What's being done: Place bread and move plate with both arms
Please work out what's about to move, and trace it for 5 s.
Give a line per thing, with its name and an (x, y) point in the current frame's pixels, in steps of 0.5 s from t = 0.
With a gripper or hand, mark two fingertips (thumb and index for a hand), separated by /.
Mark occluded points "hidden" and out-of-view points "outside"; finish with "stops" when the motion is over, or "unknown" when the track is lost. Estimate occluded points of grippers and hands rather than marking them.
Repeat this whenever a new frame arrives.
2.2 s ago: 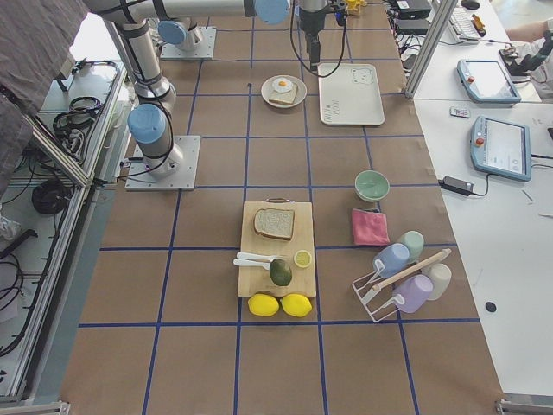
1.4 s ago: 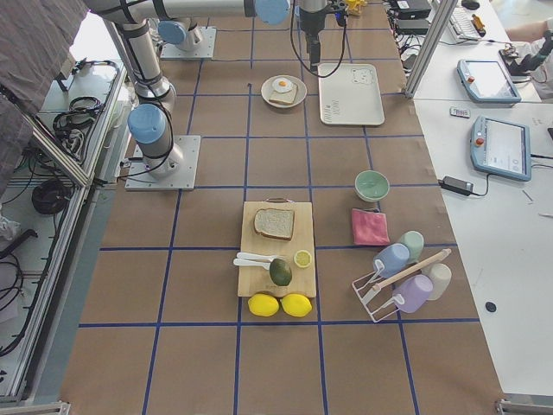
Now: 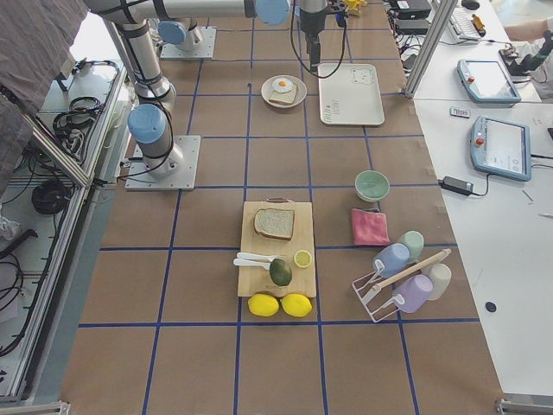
plain bread slice: (274, 223) (274, 223) (274, 223) (274, 223) (274, 223) (274, 224) (274, 225) (274, 226) (276, 224) (279, 221) (282, 194)
robot's right gripper: (310, 54)/(314, 71) (309, 61)/(312, 78) (304, 105)/(306, 121) (295, 169)/(296, 187) (286, 197)/(285, 214) (278, 206)/(277, 222) (275, 211)/(274, 222) (273, 216)/(273, 218) (274, 216)/(274, 217) (276, 213)/(276, 214) (285, 194)/(285, 195)

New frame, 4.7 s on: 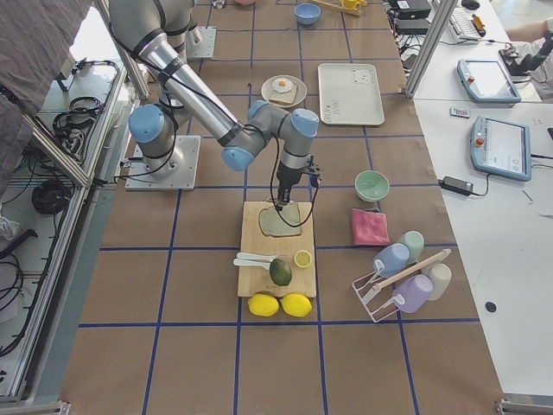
plain bread slice: (280, 220) (285, 171) (290, 122) (288, 99) (282, 87) stops
human hand: (507, 36)/(503, 33) (513, 34)/(510, 30) (518, 33)/(518, 27) (517, 33)/(516, 28) (512, 36)/(510, 30) (509, 38)/(505, 35) stops
robot's right gripper: (279, 209)/(279, 210) (294, 168)/(294, 169) (295, 107)/(294, 108) (286, 78)/(285, 79) (282, 72)/(282, 73) (282, 74)/(282, 74) (284, 74)/(283, 75) (293, 70)/(289, 77) (315, 65)/(312, 78) (319, 56)/(323, 75) (311, 49)/(317, 67)

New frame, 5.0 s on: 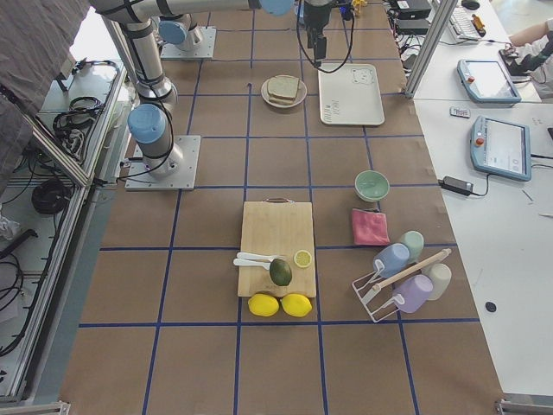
plain bread slice: (283, 87) (283, 87) (283, 87) (283, 87) (283, 87) (283, 87) (283, 87) (281, 85) (284, 83) (289, 79) (308, 71)
round cream plate: (283, 92) (283, 92) (283, 92) (283, 92) (283, 92) (283, 92) (283, 91) (282, 90) (285, 87) (291, 84) (311, 74)
bread slice with fried egg: (283, 92) (283, 92) (283, 92) (283, 92) (283, 92) (283, 92) (282, 91) (281, 90) (283, 88) (289, 85) (309, 75)
robot's left gripper: outside/(297, 3) (289, 28)/(294, 38) (283, 58)/(289, 67) (279, 66)/(285, 76) (276, 70)/(280, 78) (275, 71)/(278, 78) (275, 75)/(276, 78) (276, 76)/(277, 77) (279, 74)/(279, 74) (283, 68)/(284, 68) (300, 59)/(300, 60)

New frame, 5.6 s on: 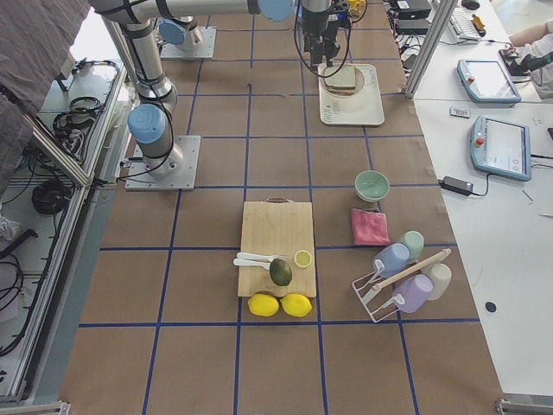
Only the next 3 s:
plain bread slice: (340, 77) (345, 80) (349, 83) stops
round cream plate: (343, 80) (349, 84) (353, 87) stops
bread slice with fried egg: (341, 81) (346, 85) (350, 88) stops
robot's left gripper: (330, 66)/(330, 66) (337, 72)/(337, 72) (340, 72)/(340, 73) (331, 50)/(338, 55) (307, 1)/(312, 9) outside outside

